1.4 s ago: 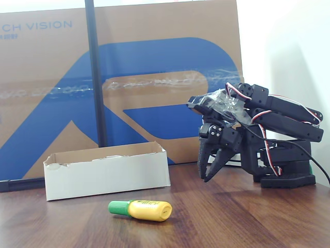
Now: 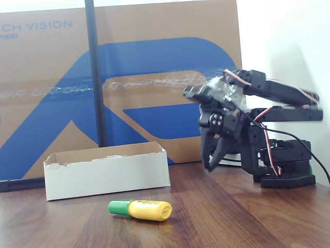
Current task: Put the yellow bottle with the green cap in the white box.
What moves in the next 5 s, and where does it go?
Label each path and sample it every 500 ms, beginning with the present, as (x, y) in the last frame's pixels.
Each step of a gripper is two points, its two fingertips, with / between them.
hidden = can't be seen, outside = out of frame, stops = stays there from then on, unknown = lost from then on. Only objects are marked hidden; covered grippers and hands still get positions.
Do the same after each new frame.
black robot gripper: (206, 168)/(209, 172) (186, 157)/(190, 160) (174, 161)/(183, 165) (166, 169)/(181, 173) (156, 171)/(174, 175) (147, 179)/(168, 182) (137, 188)/(162, 190) (130, 194)/(157, 196) (133, 193)/(158, 193) (136, 192)/(159, 190) (135, 203)/(157, 196)

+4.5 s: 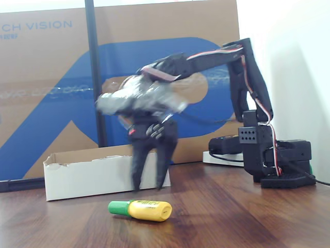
yellow bottle with green cap: (141, 210) (145, 210) (149, 209) (148, 191) (144, 162) (140, 132) (132, 126) (122, 135) hidden hidden hidden
black robot gripper: (136, 192)/(159, 190) (135, 203)/(157, 196) (135, 214)/(156, 203) (133, 199)/(152, 190) (129, 168)/(147, 165) (126, 137)/(142, 139) (121, 131)/(135, 135) (115, 141)/(127, 144) (117, 143)/(127, 147) (125, 145)/(133, 150) (155, 152)/(159, 156)

